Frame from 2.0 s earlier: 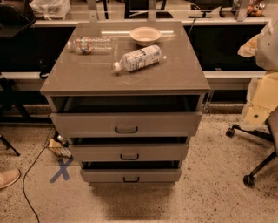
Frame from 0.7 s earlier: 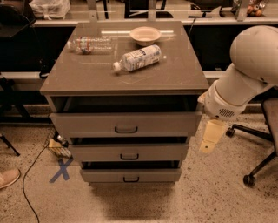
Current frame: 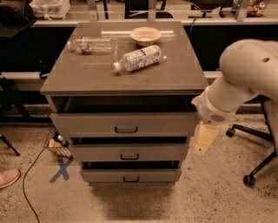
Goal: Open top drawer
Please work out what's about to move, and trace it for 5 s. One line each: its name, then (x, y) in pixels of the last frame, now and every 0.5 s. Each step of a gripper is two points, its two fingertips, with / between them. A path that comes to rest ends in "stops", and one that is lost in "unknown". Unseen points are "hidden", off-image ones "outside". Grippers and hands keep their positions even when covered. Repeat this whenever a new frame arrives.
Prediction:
grey top drawer: (126, 116) (126, 116) (126, 116) (126, 116) (126, 117) (126, 120) (126, 124) (126, 124) (126, 125) stops
robot gripper: (197, 155)/(192, 102) (181, 154)/(176, 102) (172, 151)/(168, 103) (165, 145)/(162, 109) (164, 137)/(163, 117) (165, 134)/(165, 124) (169, 141)/(168, 130) (169, 142)/(168, 131) (170, 144)/(168, 132) (170, 146)/(169, 134) (171, 148)/(169, 136)

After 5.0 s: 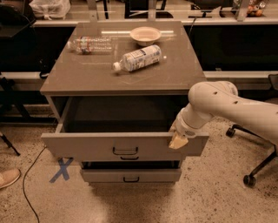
grey top drawer: (126, 127) (126, 127) (126, 127) (126, 127) (126, 127) (126, 127) (126, 127) (125, 128) (125, 131) (125, 137) (124, 141)
robot gripper: (171, 148)/(169, 136) (173, 150)/(172, 128) (178, 154)/(180, 106) (176, 141)/(176, 110) (174, 128)/(172, 113) (172, 121)/(169, 116) (171, 124)/(167, 119) (174, 131)/(170, 126) (176, 137)/(172, 132) (179, 145)/(175, 140) (180, 153)/(176, 147)

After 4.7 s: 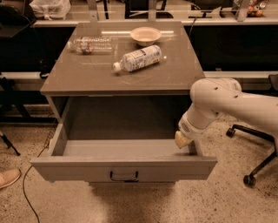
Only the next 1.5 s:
grey top drawer: (125, 139) (124, 142) (124, 145) (124, 147)
robot gripper: (179, 148)/(175, 142) (180, 155)/(176, 149) (181, 162)/(177, 156) (181, 167)/(177, 161)

